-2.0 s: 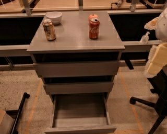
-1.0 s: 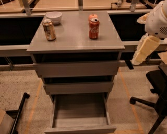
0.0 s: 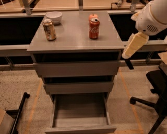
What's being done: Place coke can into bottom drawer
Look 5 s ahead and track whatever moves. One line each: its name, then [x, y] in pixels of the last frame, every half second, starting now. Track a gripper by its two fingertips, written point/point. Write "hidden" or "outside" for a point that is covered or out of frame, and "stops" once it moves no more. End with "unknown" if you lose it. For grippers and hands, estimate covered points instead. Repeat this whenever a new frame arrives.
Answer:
red Coca-Cola can: [94, 29] [94, 29] [94, 29] [94, 29] [94, 29] [94, 29] [94, 29] [94, 29] [94, 29] [96, 28] [98, 26]
white robot gripper with yellow fingers: [125, 57]/[132, 18] [115, 46]/[124, 10] [109, 36]/[122, 6] [108, 35]/[120, 8] [104, 35]/[116, 13] [99, 33]/[108, 15] [94, 32]/[102, 18] [89, 34]/[96, 20] [86, 34]/[91, 24] [88, 32]/[92, 25] [92, 30]/[95, 24]

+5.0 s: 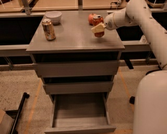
red Coca-Cola can: [98, 26] [100, 32] [99, 40] [99, 41] [97, 43] [92, 52] [88, 64] [87, 66] [84, 73] [83, 79] [84, 83]
white robot gripper with yellow fingers: [92, 30]/[95, 24] [93, 36]/[96, 29] [92, 44]/[95, 36] [91, 45]/[94, 37] [89, 48]/[93, 39] [85, 57]/[88, 47] [82, 69]/[85, 59] [81, 72]/[84, 62] [78, 79]/[81, 69] [78, 84]/[80, 75] [79, 88]/[81, 79]

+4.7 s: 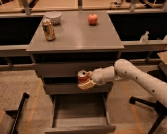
red Coca-Cola can: [83, 80] [84, 85] [84, 89] [83, 92] [82, 94] [80, 96] [79, 98] [79, 100] [79, 102] [79, 105] [78, 107]
white robot gripper with yellow fingers: [78, 86]/[80, 76] [79, 90]/[81, 81] [79, 93]/[81, 85] [79, 96]/[81, 88] [77, 98]/[79, 90] [76, 100]/[77, 92] [75, 102]/[77, 94] [75, 104]/[77, 95] [75, 107]/[76, 98] [74, 110]/[76, 101] [73, 112]/[75, 103]

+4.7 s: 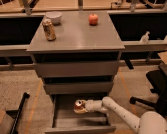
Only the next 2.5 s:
red Coca-Cola can: [79, 106] [77, 108] [75, 111] [73, 114] [70, 118] [66, 122]
white robot gripper with yellow fingers: [74, 111]/[76, 102] [73, 113]/[74, 104] [71, 116]/[72, 107] [71, 118]/[72, 108] [72, 122]/[73, 107] [74, 125]/[74, 106]

